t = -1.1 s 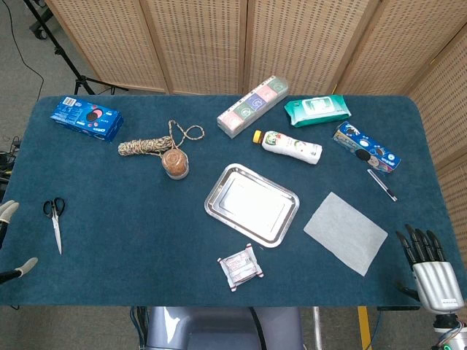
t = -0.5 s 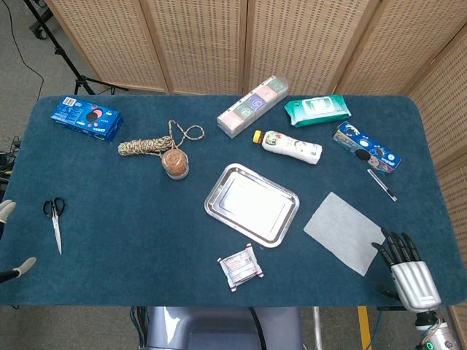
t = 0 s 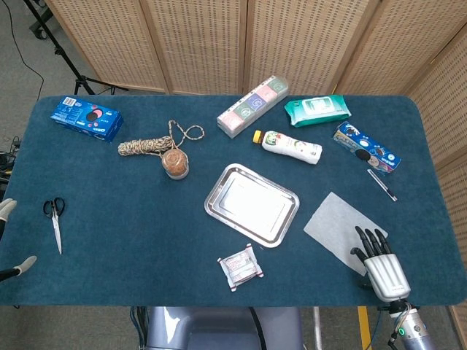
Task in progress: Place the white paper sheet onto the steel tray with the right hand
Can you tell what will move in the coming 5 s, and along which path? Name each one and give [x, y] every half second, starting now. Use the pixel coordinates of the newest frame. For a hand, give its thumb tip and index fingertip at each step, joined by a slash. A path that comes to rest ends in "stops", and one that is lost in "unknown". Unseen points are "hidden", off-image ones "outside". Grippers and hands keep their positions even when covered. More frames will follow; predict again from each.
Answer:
white paper sheet: [346, 233] [346, 232] [345, 230] [345, 229] [344, 228] [336, 215] [308, 199] [267, 180] [250, 164] [252, 175] [250, 195]
right robot hand: [360, 285]/[351, 252] [362, 279]/[354, 253] [362, 274]/[356, 256] [363, 267]/[359, 260] [360, 264]/[359, 260] [347, 236]/[348, 232] [321, 190]/[322, 185] [286, 157]/[287, 151] [265, 152]/[265, 146] [263, 179]/[262, 174] [265, 212]/[263, 206]

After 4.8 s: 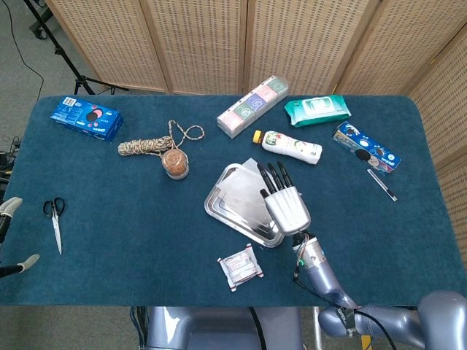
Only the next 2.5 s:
white paper sheet: [252, 192] [247, 199] [253, 202] stops
right robot hand: [267, 206]/[266, 200] [260, 224]/[258, 218] [266, 233]/[266, 224] [265, 236]/[263, 223] [260, 239]/[257, 217] [258, 240]/[254, 213]

